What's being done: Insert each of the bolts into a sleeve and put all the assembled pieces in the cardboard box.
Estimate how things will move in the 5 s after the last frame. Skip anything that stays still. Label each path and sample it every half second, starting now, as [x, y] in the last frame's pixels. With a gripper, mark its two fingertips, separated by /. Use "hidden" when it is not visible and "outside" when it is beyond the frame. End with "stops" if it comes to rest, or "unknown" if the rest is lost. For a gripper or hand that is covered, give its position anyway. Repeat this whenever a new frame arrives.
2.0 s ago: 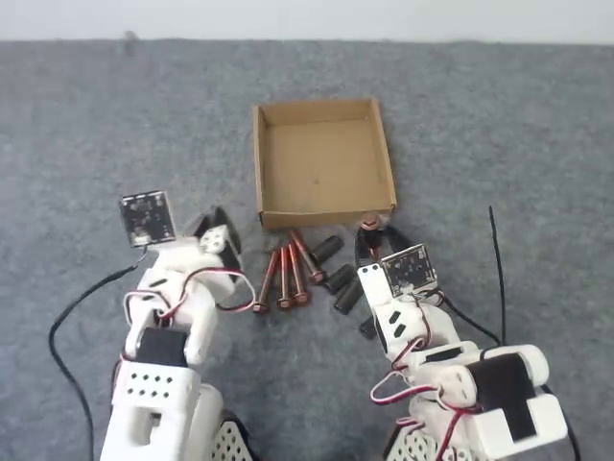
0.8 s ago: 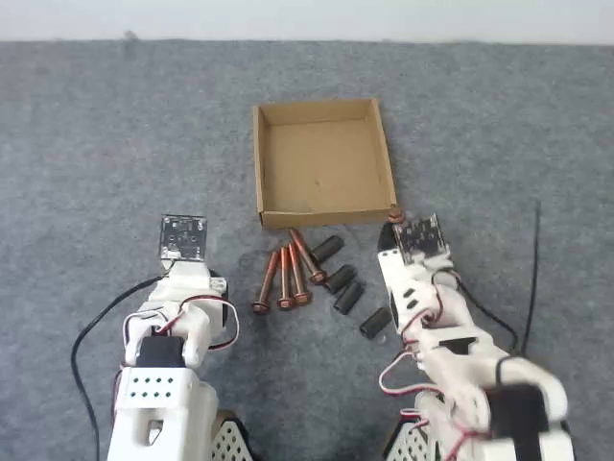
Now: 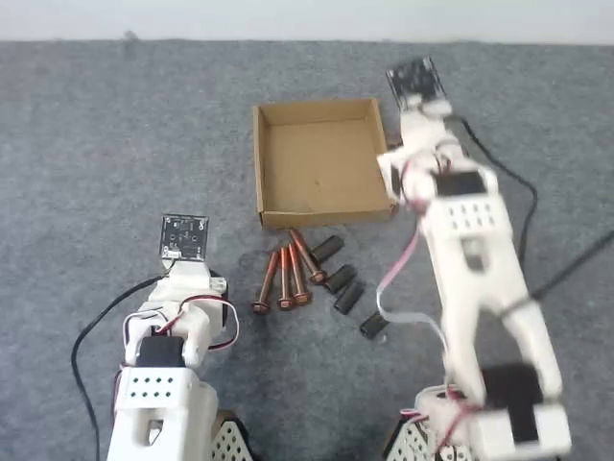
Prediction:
copper bolt: [400, 158] [390, 154] [368, 155] [355, 163] [340, 165] [325, 171] [318, 174] stops
black sleeve: hidden hidden hidden [352, 156] [342, 158] hidden hidden hidden [313, 169] stops
right gripper: [391, 156]/[409, 151] [380, 151]/[397, 147] [357, 152]/[376, 147] [349, 151]/[376, 144] [353, 151]/[381, 144] [334, 193]/[353, 176] [326, 222]/[337, 199] [325, 241]/[331, 216] [324, 260]/[324, 233] [325, 261]/[323, 238] [327, 258]/[323, 240]

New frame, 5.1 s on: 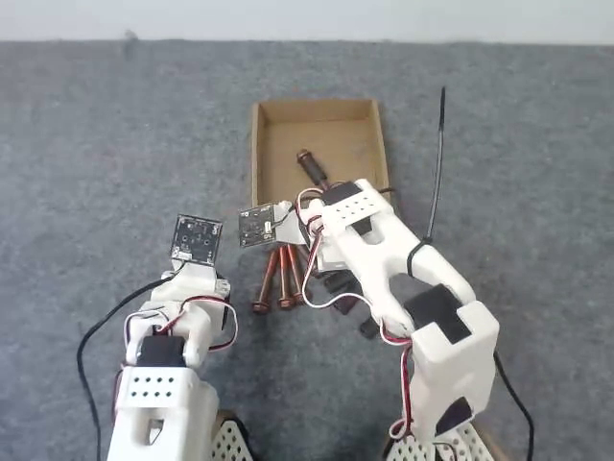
black sleeve: hidden hidden hidden hidden hidden hidden [402, 146] [404, 183] [407, 202] [410, 220] [410, 220]
left gripper: [197, 267]/[209, 269] [197, 267]/[209, 269] [197, 267]/[209, 269] [197, 267]/[209, 269] [197, 267]/[209, 269] [197, 267]/[209, 269] [197, 267]/[209, 269] [197, 266]/[209, 268] [196, 263]/[209, 265] [196, 259]/[209, 262] [233, 246]/[247, 253]
right gripper: [327, 257]/[323, 240] [364, 236]/[368, 225] [400, 215]/[413, 209] [425, 201]/[443, 199] [433, 198]/[450, 197] [429, 184]/[448, 184] [393, 146]/[413, 144] [394, 182]/[416, 180] [397, 200]/[419, 198] [400, 218]/[421, 216] [400, 218]/[421, 216]

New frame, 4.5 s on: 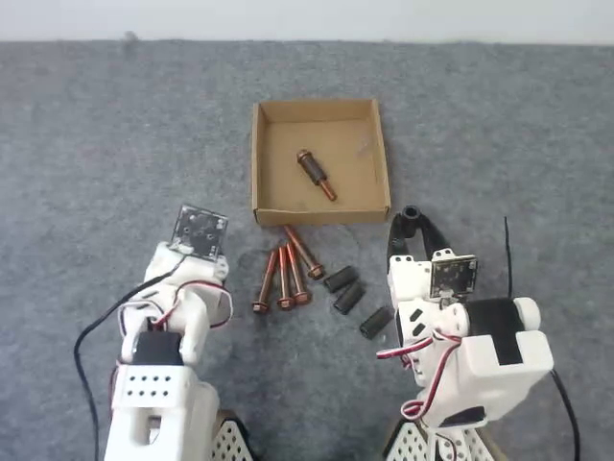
copper bolt: [285, 279] [285, 279] [285, 279] [285, 279] [285, 279] [285, 279] [285, 279] [285, 279] [284, 279] [284, 286] [287, 303]
copper bolt: [297, 276] [297, 276] [297, 276] [297, 276] [297, 276] [297, 276] [297, 276] [297, 276] [296, 276] [296, 283] [301, 300]
left gripper: [196, 259]/[209, 262] [233, 246]/[247, 253] [262, 236]/[274, 249] [278, 233]/[287, 251] [294, 230]/[299, 254] [303, 227]/[305, 254] [303, 223]/[303, 249] [300, 222]/[298, 249] [301, 233]/[298, 261] [310, 244]/[306, 266] [318, 241]/[320, 256]

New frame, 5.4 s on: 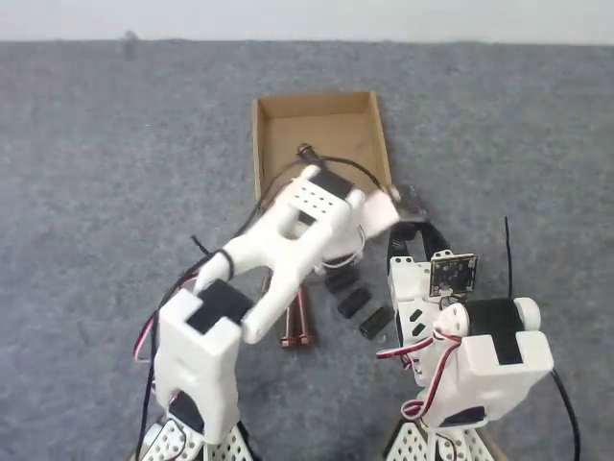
black sleeve: [410, 223] [410, 222] [409, 230] [409, 230] [405, 180] [349, 208] [313, 230] [306, 244] [299, 257] [304, 255] [304, 255]
copper bolt: hidden [275, 213] hidden [175, 208] [169, 207] [168, 206] [176, 200] [197, 187] [219, 175] [244, 174] [287, 203]
left gripper: [325, 239]/[330, 249] [283, 194]/[293, 202] [198, 176]/[209, 178] [169, 206]/[181, 206] [162, 208]/[176, 207] [160, 207]/[174, 206] [167, 201]/[181, 200] [188, 187]/[203, 186] [208, 174]/[224, 173] [228, 172]/[245, 166] [274, 199]/[291, 196]
right gripper: [400, 221]/[421, 219] [400, 220]/[421, 218] [398, 228]/[419, 226] [398, 228]/[419, 226] [394, 179]/[416, 177] [339, 209]/[359, 203] [302, 232]/[322, 223] [296, 246]/[315, 237] [289, 260]/[308, 250] [294, 257]/[313, 247] [294, 257]/[313, 247]

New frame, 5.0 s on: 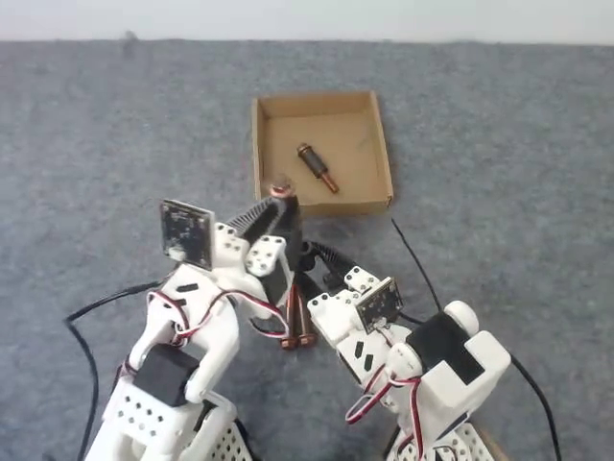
copper bolt: [287, 203] [295, 211] [297, 216] [296, 214] [296, 215] [300, 228] [301, 240] [304, 246] [308, 250] [312, 253] [314, 255]
left gripper: [274, 199]/[291, 196] [284, 208]/[300, 206] [287, 213]/[303, 211] [285, 210]/[301, 208] [285, 211]/[301, 210] [288, 225]/[304, 224] [290, 238]/[306, 238] [291, 240]/[316, 244] [293, 239]/[329, 249] [286, 236]/[329, 247] [265, 228]/[310, 234]

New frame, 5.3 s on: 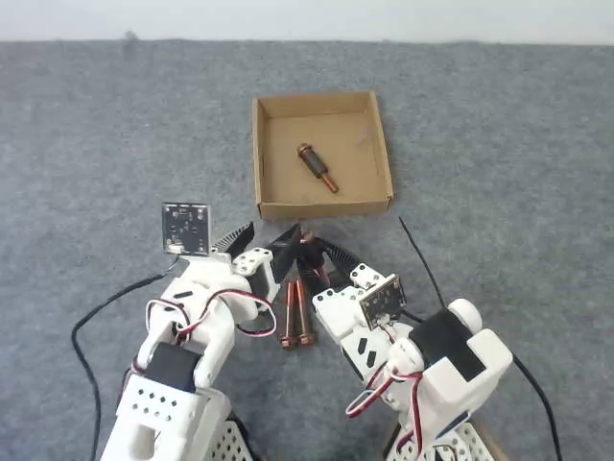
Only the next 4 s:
black sleeve: [313, 254] [312, 253] [316, 250] [333, 241] [346, 235] [365, 219] [369, 180] [355, 143] [342, 136]
copper bolt: [315, 256] [314, 255] [318, 253] [334, 244] [347, 237] [366, 222] [370, 185] [357, 149] [345, 145]
left gripper: [252, 224]/[298, 226] [207, 226]/[231, 226] [176, 253]/[186, 253] [175, 271]/[186, 271] [181, 280]/[191, 280] [185, 284]/[195, 285] stops
right gripper: [300, 254]/[319, 243] [300, 254]/[319, 243] [305, 251]/[325, 240] [322, 238]/[342, 230] [336, 234]/[356, 227] [354, 223]/[374, 216] [358, 186]/[378, 179] [347, 150]/[365, 143] [335, 145]/[352, 138]

